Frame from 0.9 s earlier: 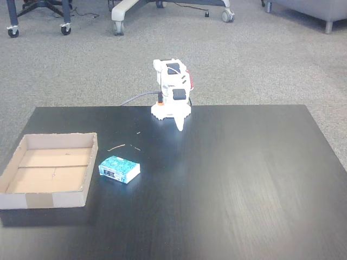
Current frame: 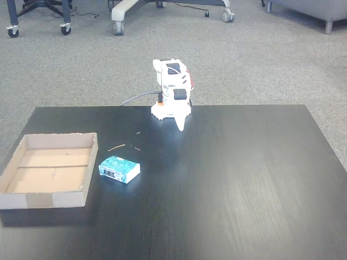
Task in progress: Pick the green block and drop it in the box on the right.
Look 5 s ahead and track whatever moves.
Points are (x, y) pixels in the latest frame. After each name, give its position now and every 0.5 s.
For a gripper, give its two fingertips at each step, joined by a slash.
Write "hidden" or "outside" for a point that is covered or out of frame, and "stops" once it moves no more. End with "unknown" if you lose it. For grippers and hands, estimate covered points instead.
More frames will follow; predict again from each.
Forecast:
teal tissue pack: (119, 170) (119, 170) (119, 170) (120, 170) (122, 167) (115, 148) (63, 131) (56, 166) stops
white robot gripper: (181, 131)/(181, 129) (172, 129)/(172, 127) (111, 140)/(134, 146) (108, 158)/(130, 154) (109, 171)/(128, 158) (107, 153)/(119, 142) (49, 125)/(74, 127) (62, 127)/(94, 144) (177, 132)/(177, 130) (178, 131)/(179, 130) (180, 131)/(180, 129)

